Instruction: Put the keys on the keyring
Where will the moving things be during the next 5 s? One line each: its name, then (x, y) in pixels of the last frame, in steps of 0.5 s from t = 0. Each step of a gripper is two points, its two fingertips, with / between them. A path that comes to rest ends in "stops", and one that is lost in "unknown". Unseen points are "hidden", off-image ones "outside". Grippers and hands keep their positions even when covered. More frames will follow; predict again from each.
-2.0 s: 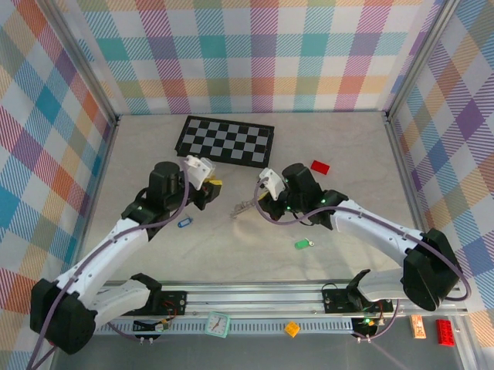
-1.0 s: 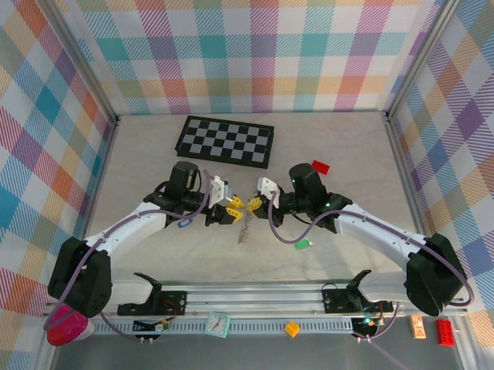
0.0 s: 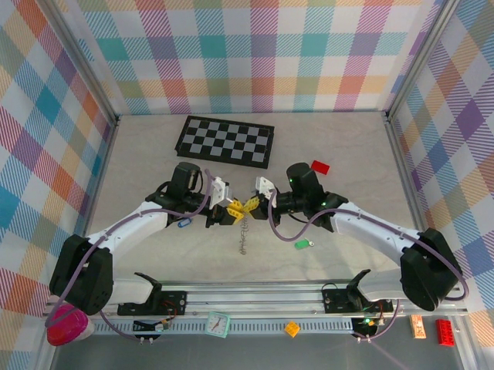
large metal keyring with small rings: (245, 227) (243, 224) (248, 227) (247, 228) (247, 229) (247, 230) (249, 234) (246, 238) (245, 236) (245, 233) (245, 228)
robot's left gripper: (244, 212)/(244, 217) (245, 211)/(245, 211) (244, 216)/(244, 216) (242, 218)/(242, 218) (243, 220)/(243, 220) (244, 221)/(244, 221) (237, 215)/(240, 225) (241, 217)/(243, 224) (244, 221)/(245, 225) (246, 223)/(246, 223) (245, 219)/(245, 219)
robot's right gripper: (244, 210)/(244, 210) (247, 211)/(249, 201) (255, 219)/(257, 209) (254, 225)/(254, 216) (247, 223)/(248, 217) (245, 221)/(245, 221) (250, 220)/(250, 220) (248, 224)/(248, 224) (247, 223)/(247, 223) (247, 222)/(247, 222) (255, 223)/(256, 214)

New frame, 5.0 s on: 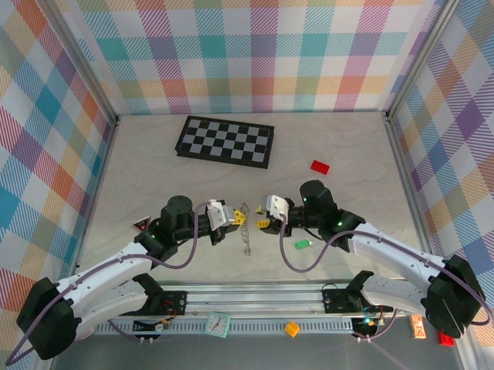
large metal keyring with small rings: (245, 228) (245, 232) stops
robot's right gripper: (255, 223)/(256, 214) (250, 229)/(250, 221) (247, 226)/(247, 223) (246, 227)/(246, 227) (249, 229)/(250, 220) (289, 218)/(300, 218) (301, 238)/(314, 242) (300, 241)/(313, 246) (288, 232)/(301, 235) (298, 233)/(310, 234) (301, 236)/(307, 237)

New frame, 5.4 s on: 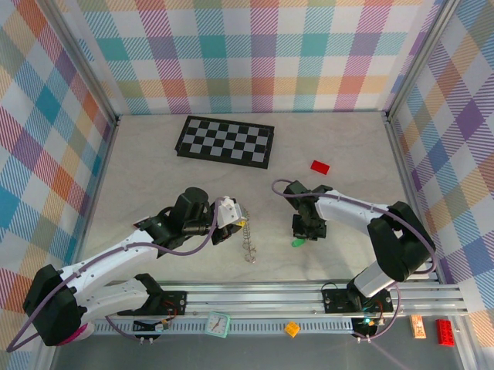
key with green tag: (300, 241) (301, 241) (301, 241) (301, 241) (301, 241) (285, 223) (268, 220) (256, 223) (250, 229) hidden hidden
robot's right gripper: (304, 237)/(308, 238) (305, 237)/(307, 237) (305, 237)/(307, 237) (305, 237)/(307, 237) (306, 237)/(306, 237) (287, 214)/(287, 214) (267, 213)/(267, 213) (257, 218)/(257, 218) (252, 220)/(252, 220) stops

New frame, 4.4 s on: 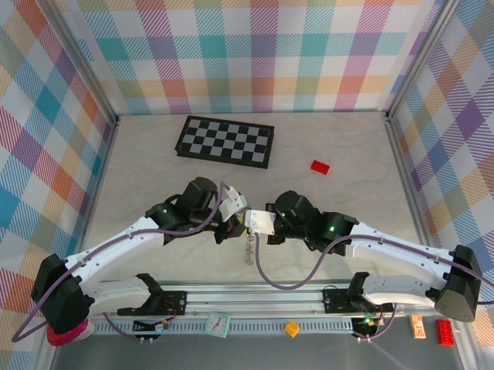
robot's right gripper: (253, 221)/(253, 221) (253, 223)/(253, 223) (253, 224)/(253, 224) (256, 227)/(256, 227) (254, 220)/(254, 220) (253, 223)/(253, 223) (253, 224)/(253, 224) (255, 229)/(255, 229) (254, 229)/(254, 227) (264, 233)/(268, 219) (260, 232)/(262, 224)

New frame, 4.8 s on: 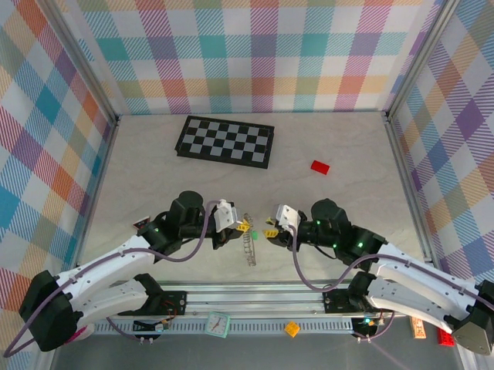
robot's right gripper: (264, 232)/(266, 223) (255, 231)/(256, 225) (252, 232)/(253, 228) (252, 231)/(252, 230) (254, 228)/(254, 228) (255, 230)/(255, 230) (256, 234)/(258, 226) (256, 235)/(258, 227) (254, 233)/(254, 233) (253, 233)/(253, 233) (254, 236)/(255, 229)

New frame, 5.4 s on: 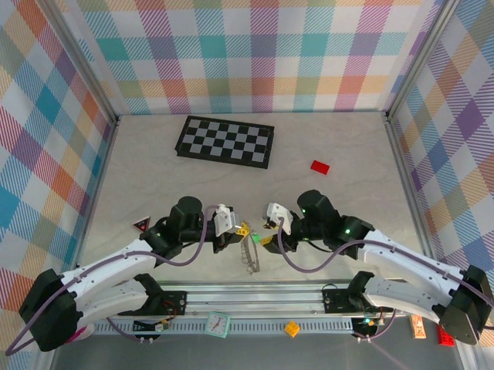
large metal keyring with small rings: (249, 247) (249, 240) (253, 237) (250, 239) (249, 240) (251, 241) stops
robot's right gripper: (261, 242)/(264, 227) (259, 241)/(262, 229) (256, 234)/(257, 230) (254, 236)/(254, 235) (260, 237)/(262, 227) (254, 232)/(255, 227) (254, 232)/(254, 232) (255, 231)/(255, 231) (252, 233)/(252, 233) (259, 233)/(261, 226) (255, 233)/(256, 228)

